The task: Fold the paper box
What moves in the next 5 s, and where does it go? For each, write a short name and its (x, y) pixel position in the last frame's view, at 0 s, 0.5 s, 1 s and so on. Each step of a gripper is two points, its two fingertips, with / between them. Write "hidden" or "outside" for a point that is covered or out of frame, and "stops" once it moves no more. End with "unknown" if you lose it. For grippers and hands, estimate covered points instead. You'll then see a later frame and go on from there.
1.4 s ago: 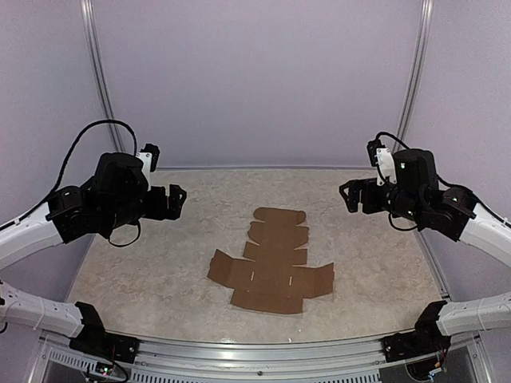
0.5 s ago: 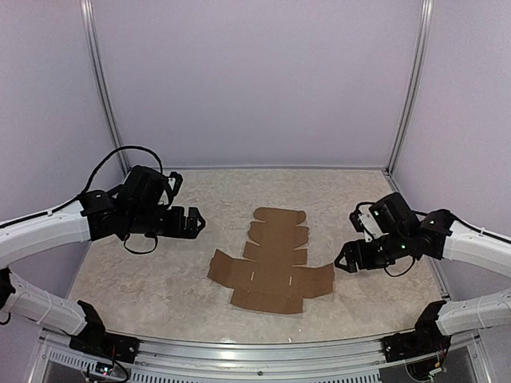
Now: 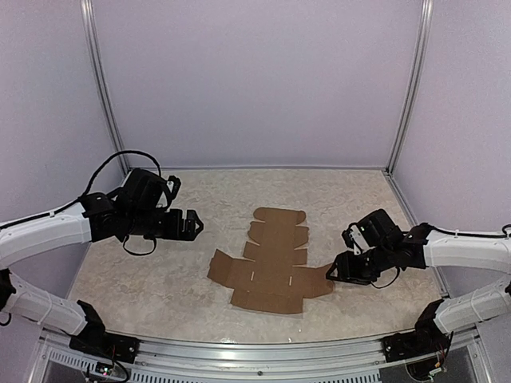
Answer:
brown cardboard box blank: (273, 264) (266, 260) (259, 256) (264, 260) (272, 266) (276, 268) (276, 265) stops
robot's left gripper: (172, 226)/(202, 226) (165, 223)/(194, 222) (152, 220)/(182, 219) (137, 218)/(166, 216) (125, 223)/(154, 218) (123, 224)/(151, 217) (122, 224)/(149, 217) (129, 215)/(158, 211) (152, 217)/(180, 216) (156, 218)/(183, 216) (174, 233)/(201, 232)
robot's right gripper: (327, 276)/(341, 279) (324, 278)/(326, 279) (314, 253)/(314, 253) (305, 235)/(305, 235) (306, 236)/(306, 236) (296, 226)/(296, 226) (290, 224)/(289, 216) (303, 203)/(310, 182) (329, 231)/(348, 228) (325, 249)/(340, 254) (328, 254)/(342, 259)

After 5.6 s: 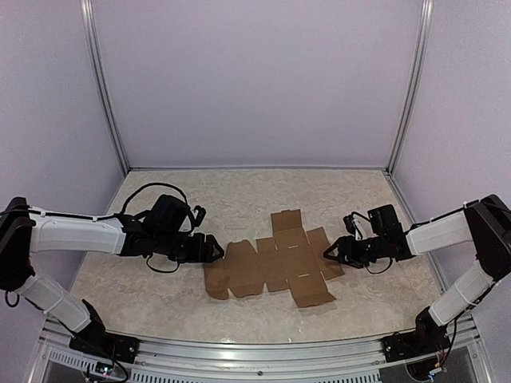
brown cardboard box blank: (275, 264) (277, 265) (279, 264) (279, 260) (271, 254) (262, 258) (251, 263) (248, 275) (246, 277) (242, 273) (237, 271)
robot's left gripper: (203, 255)/(223, 253) (209, 268)/(227, 266) (212, 267)/(228, 266) (212, 268)/(230, 266) (193, 243)/(220, 242) (170, 218)/(197, 216) (182, 198)/(195, 194) (201, 191)/(201, 191) (213, 211)/(213, 211) (225, 226)/(225, 226) (232, 222)/(232, 222)
robot's right gripper: (325, 254)/(336, 259) (324, 257)/(332, 261) (327, 256)/(329, 258) (328, 253)/(328, 253) (315, 234)/(315, 234) (291, 217)/(291, 216) (267, 221)/(267, 220) (261, 233)/(261, 233) (259, 232)/(259, 232) stops

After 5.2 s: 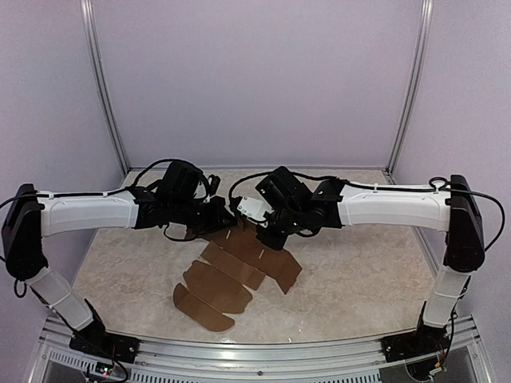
brown cardboard box blank: (235, 270) (238, 270) (241, 275) (242, 282) (242, 284) (242, 286) (243, 286) (244, 288) (245, 289) (247, 279) (253, 275)
robot's left gripper: (236, 222)/(236, 222) (228, 225)/(228, 225) (205, 237)/(205, 237) (204, 248)/(204, 248) (206, 264)/(207, 264) (209, 271)/(209, 271) (216, 272)/(217, 272) (228, 280)/(228, 280) (230, 283)/(230, 283) (220, 256)/(220, 256) (188, 219)/(188, 219)
robot's right gripper: (258, 232)/(258, 232) (261, 231)/(261, 231) (264, 234)/(265, 234) (267, 243)/(267, 243) (268, 245)/(269, 245) (268, 246)/(268, 246) (267, 245)/(267, 245) (268, 248)/(268, 248) (270, 250)/(270, 250) (270, 239)/(270, 239) (271, 233)/(271, 233)

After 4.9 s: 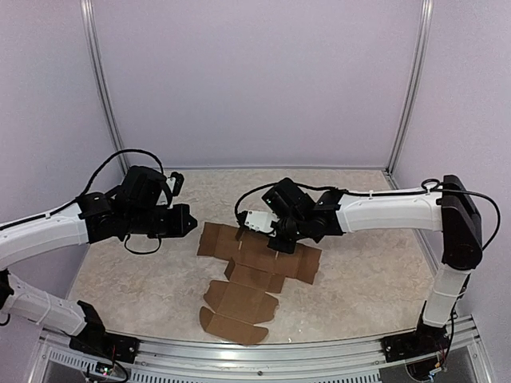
brown cardboard box blank: (252, 276) (255, 270) (257, 271) (257, 271) (257, 271) (258, 276) (258, 281) (257, 283) (255, 285) (254, 289) (253, 291)
robot's left gripper: (195, 224)/(195, 224) (170, 223)/(170, 223) (184, 227)/(184, 227) (208, 239)/(208, 239) (217, 244)/(217, 244) (223, 248)/(223, 248) (222, 259)/(223, 259) (221, 263)/(221, 263) (217, 269)/(220, 270) (214, 268)/(226, 272) (214, 269)/(229, 275)
robot's right gripper: (270, 234)/(270, 234) (269, 229)/(269, 229) (265, 234)/(265, 234) (262, 234)/(262, 234) (262, 233)/(262, 233) (265, 238)/(265, 238) (263, 241)/(263, 241) (262, 244)/(262, 244) (261, 247)/(261, 247) (259, 251)/(259, 251) (256, 254)/(256, 253)

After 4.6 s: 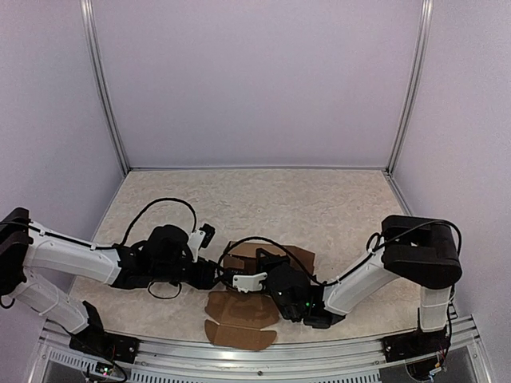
brown cardboard box blank: (254, 290) (252, 291) (252, 292) (249, 293) (249, 297) (248, 299) (245, 299) (243, 300) (242, 300) (241, 301) (240, 307)
robot's left gripper: (214, 268)/(227, 273) (214, 269)/(228, 275) (214, 266)/(228, 272) (215, 268)/(229, 275) (216, 270)/(230, 276) (215, 275)/(229, 283) (214, 270)/(228, 278) (212, 265)/(225, 272) (213, 269)/(226, 276) (210, 278)/(223, 284) (206, 284)/(219, 290)
robot's right gripper: (258, 252)/(258, 252) (256, 253)/(256, 253) (255, 254)/(255, 254) (254, 255)/(254, 255) (255, 258)/(255, 258) (254, 260)/(254, 259) (250, 255)/(250, 255) (249, 259)/(249, 259) (249, 258)/(249, 257) (248, 260)/(248, 260) (247, 268)/(247, 268)

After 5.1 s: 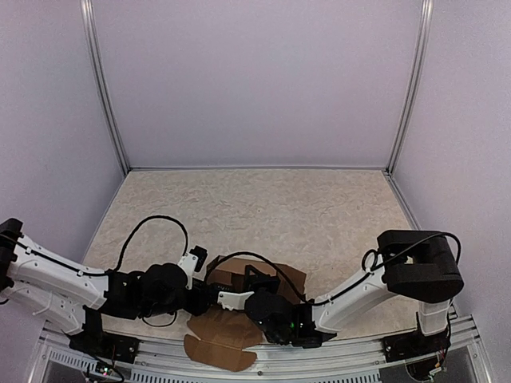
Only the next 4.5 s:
brown cardboard box blank: (240, 308) (240, 312) (241, 315) (242, 313) (239, 312) (236, 313) (232, 315) (232, 316) (228, 315) (224, 313)
robot's left gripper: (207, 285)/(219, 291) (207, 290)/(220, 295) (204, 290)/(218, 296) (203, 284)/(217, 292) (200, 280)/(216, 288) (198, 278)/(216, 286) (205, 278)/(217, 284) (213, 280)/(219, 283) (212, 273)/(226, 280) (203, 273)/(219, 280)

